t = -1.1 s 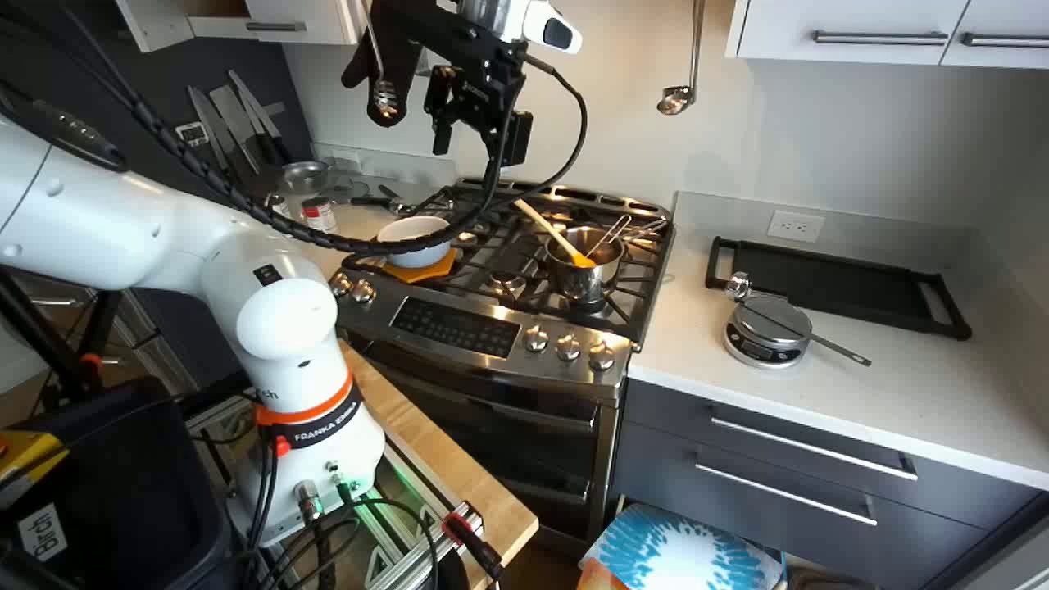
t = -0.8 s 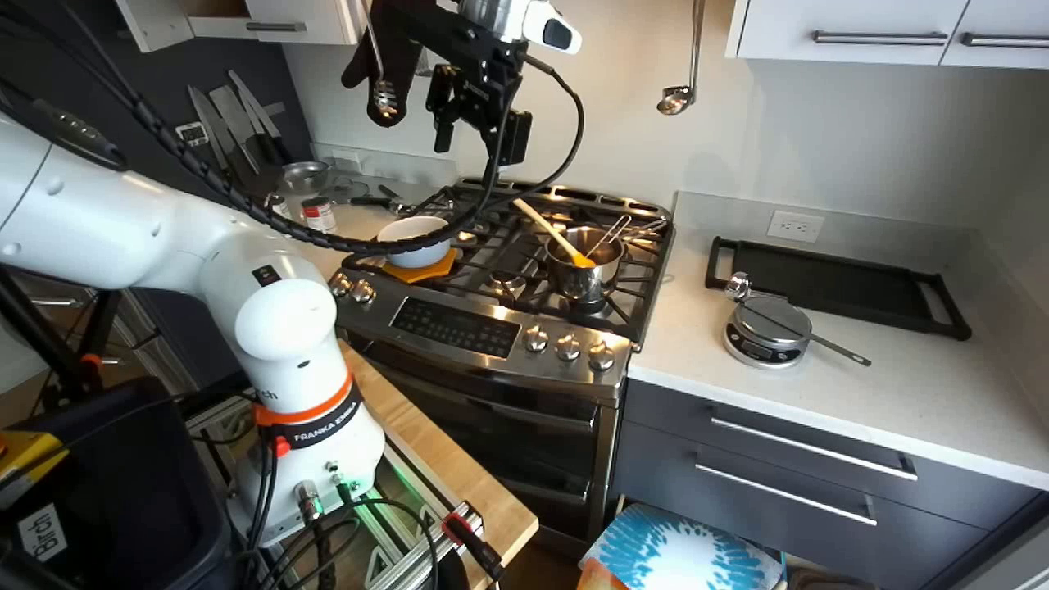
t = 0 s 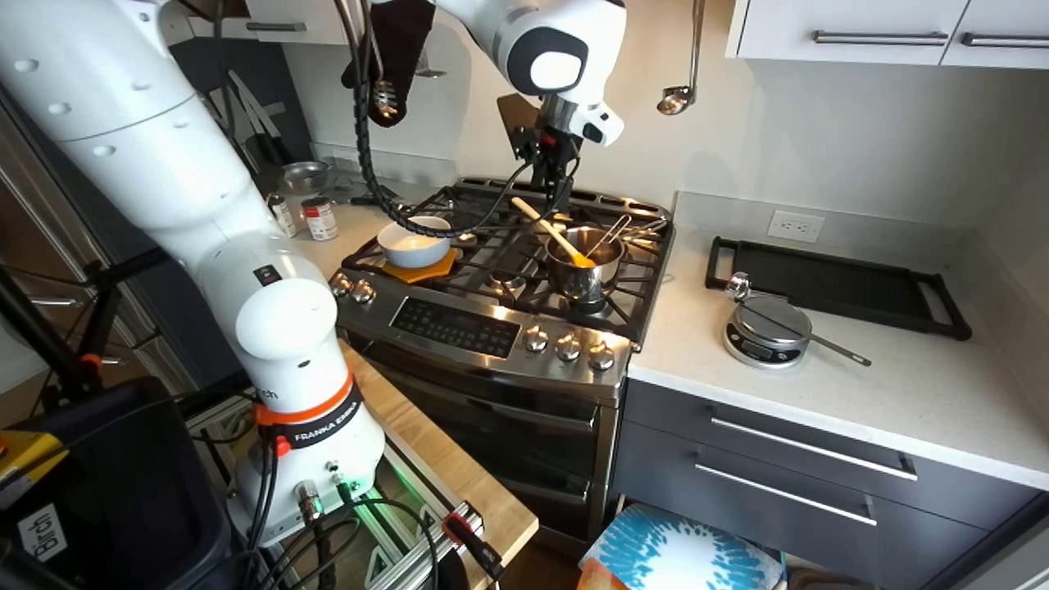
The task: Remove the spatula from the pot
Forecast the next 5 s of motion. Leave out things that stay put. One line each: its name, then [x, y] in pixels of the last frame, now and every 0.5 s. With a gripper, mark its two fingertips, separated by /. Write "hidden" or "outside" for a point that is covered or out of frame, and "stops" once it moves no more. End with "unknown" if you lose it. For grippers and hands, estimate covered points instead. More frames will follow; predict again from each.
yellow spatula with wooden handle: [561, 239] [561, 239] [561, 239] [561, 239] [561, 238] [561, 231] [550, 186] [545, 183] [543, 197] stops
gripper: [548, 220]/[536, 191] [553, 221]/[545, 193] [578, 239]/[585, 211] [569, 247]/[584, 227] [563, 254]/[571, 245] [566, 248]/[571, 244] [557, 195]/[560, 189] [531, 166]/[530, 160] [546, 205]/[542, 200] [548, 209]/[543, 204] [550, 190]/[544, 187]

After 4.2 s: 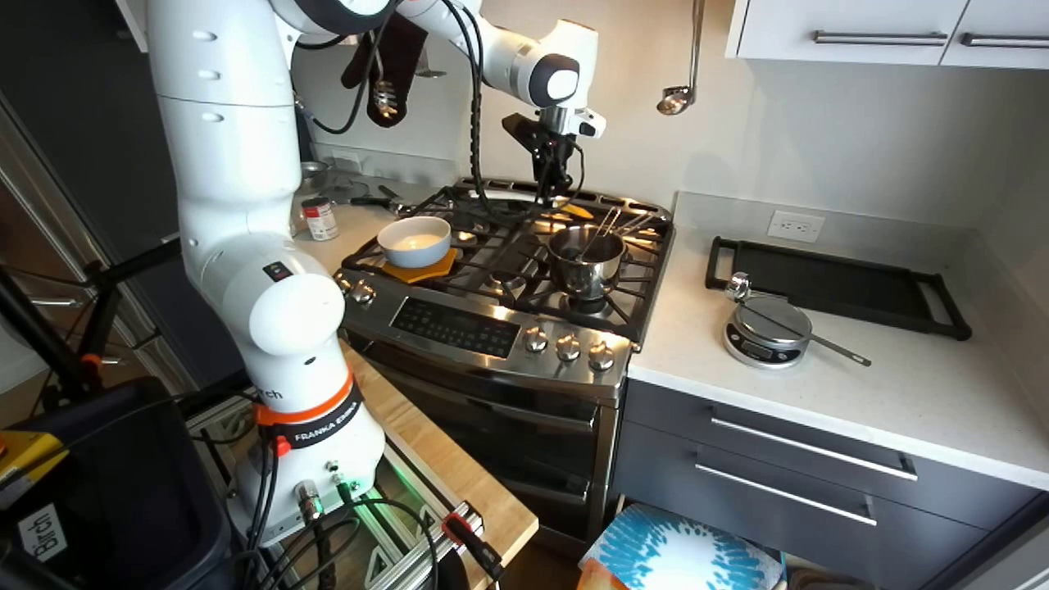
yellow spatula with wooden handle: [543, 203] [539, 200] [535, 197] [531, 193] [513, 202] [507, 217] [503, 221] [500, 225] stops
gripper: [548, 209]/[544, 204] [552, 204]/[547, 200] [542, 189]/[535, 186] [539, 196]/[531, 194] [519, 205]/[512, 203] [516, 218]/[509, 217] [506, 223]/[499, 221] [518, 216]/[496, 211] [531, 192]/[502, 189] [505, 209]/[479, 201] [463, 219]/[448, 210]

